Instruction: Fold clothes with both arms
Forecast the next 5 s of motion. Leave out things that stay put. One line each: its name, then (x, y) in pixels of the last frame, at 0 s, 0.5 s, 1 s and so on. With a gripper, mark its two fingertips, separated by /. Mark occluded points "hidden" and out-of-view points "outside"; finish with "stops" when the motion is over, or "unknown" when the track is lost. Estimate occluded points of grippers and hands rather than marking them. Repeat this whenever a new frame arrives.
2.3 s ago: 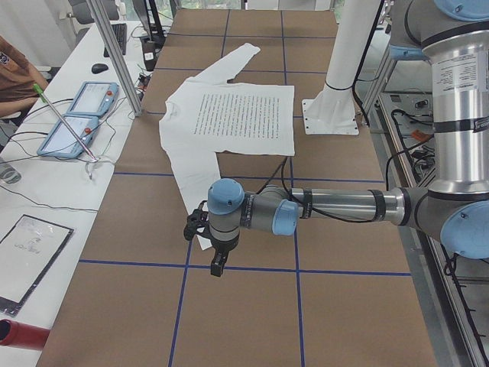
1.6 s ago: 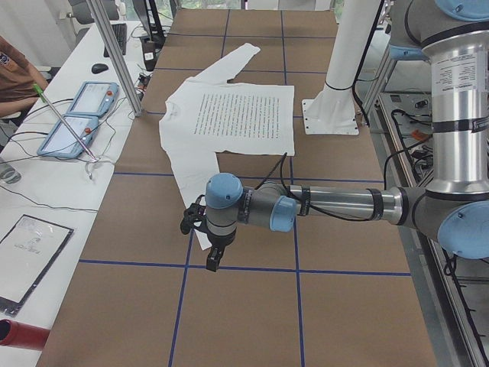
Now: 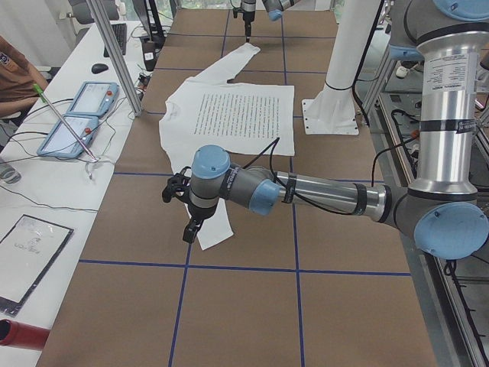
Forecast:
robot's right gripper: (248, 42)/(247, 36) (250, 46)/(249, 40) (253, 49)/(252, 43) (254, 49)/(253, 43) (254, 49)/(253, 45) (252, 46)/(252, 46) (240, 41)/(240, 40) (217, 40)/(217, 40) (204, 53)/(204, 53) (201, 78)/(201, 78) (206, 103)/(206, 103)

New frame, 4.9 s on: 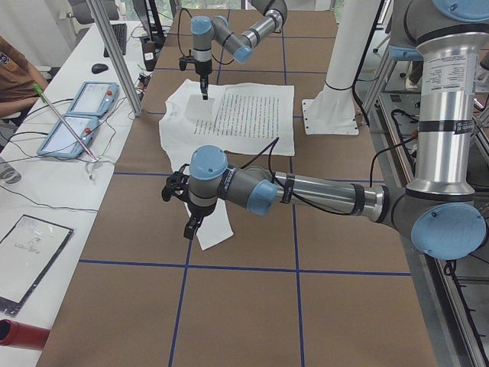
robot's left gripper: (192, 235)/(205, 212) (191, 235)/(204, 212) (187, 236)/(200, 212) (184, 237)/(196, 213) (196, 229)/(200, 206) (220, 239)/(219, 218) (219, 250)/(218, 229) stops
robot's right gripper: (206, 100)/(206, 100) (205, 121)/(205, 121) (202, 129)/(201, 125) (203, 129)/(202, 119) (211, 101)/(211, 90) (217, 65)/(217, 56) (220, 49)/(219, 40) stops

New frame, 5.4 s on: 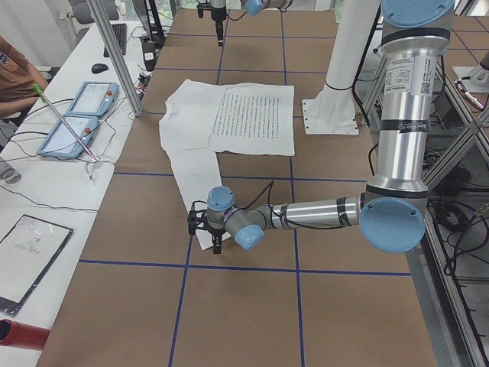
white long-sleeved printed shirt: (218, 137) (218, 137) (218, 136) (218, 136) (218, 133) (220, 128) (222, 123) (225, 115) stops
robot's left gripper: (216, 250)/(216, 229) (216, 249)/(216, 231) (216, 245)/(216, 233) (215, 235)/(215, 235) (213, 214)/(213, 214) (203, 159)/(203, 158) (194, 100)/(194, 100) (195, 62)/(195, 62) (209, 64)/(208, 63) (216, 70)/(216, 69) (223, 75)/(223, 75)
robot's right gripper: (221, 47)/(220, 38) (221, 46)/(220, 38) (220, 46)/(219, 37) (220, 46)/(219, 37) (221, 45)/(221, 37) (231, 42)/(230, 33) (238, 41)/(237, 33) (239, 42)/(238, 34) (238, 44)/(238, 35) stops

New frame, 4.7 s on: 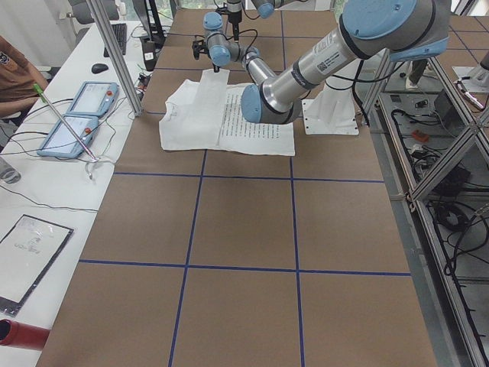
robot's left gripper: (218, 72)/(218, 72) (224, 75)/(224, 74) (223, 74)/(223, 65) (223, 78)/(223, 64) (230, 98)/(232, 84) (247, 126)/(250, 111) (259, 139)/(261, 124) (261, 139)/(263, 123) stops
robot's right gripper: (237, 46)/(237, 37) (236, 47)/(236, 39) (234, 48)/(234, 40) (234, 47)/(234, 40) (245, 54)/(245, 47) (265, 72)/(266, 64) (283, 85)/(282, 75) (287, 90)/(286, 81) (288, 90)/(288, 81) stops

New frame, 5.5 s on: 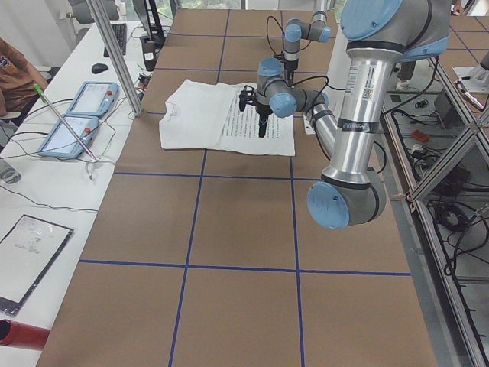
robot's left gripper: (261, 137)/(263, 121) (261, 137)/(263, 121) (265, 138)/(266, 122) (287, 146)/(285, 131) (297, 155)/(294, 141) (296, 156)/(294, 144) (293, 158)/(291, 146) (292, 159)/(290, 147) (290, 158)/(289, 147) (289, 155)/(289, 150) (289, 148)/(289, 148)
robot's right gripper: (290, 90)/(290, 84) (290, 88)/(290, 87) (290, 87)/(290, 87) (289, 87)/(289, 87) (287, 85)/(287, 85) (286, 84)/(286, 84) stops

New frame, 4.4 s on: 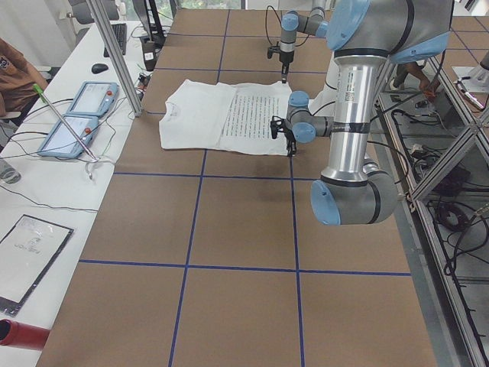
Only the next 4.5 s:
white long-sleeved printed shirt: (228, 118) (227, 116) (226, 115) (237, 113) (247, 111) (249, 111) (241, 111) (236, 111) (231, 110) (226, 109)
robot's left gripper: (290, 156)/(289, 149) (289, 150)/(289, 149) (290, 136)/(290, 136) (294, 125)/(294, 125) (308, 116)/(308, 116) (318, 112)/(318, 112) (288, 111)/(288, 110) (249, 116)/(249, 115) (225, 123)/(225, 123) (212, 132)/(212, 131)
robot's right gripper: (284, 83)/(284, 83) (283, 83)/(283, 83) (281, 79)/(281, 79) (290, 67)/(290, 67) (304, 59)/(304, 59) (303, 54)/(303, 54) (273, 53)/(273, 53) (245, 49)/(245, 49) (226, 52)/(226, 52) (215, 56)/(215, 56)

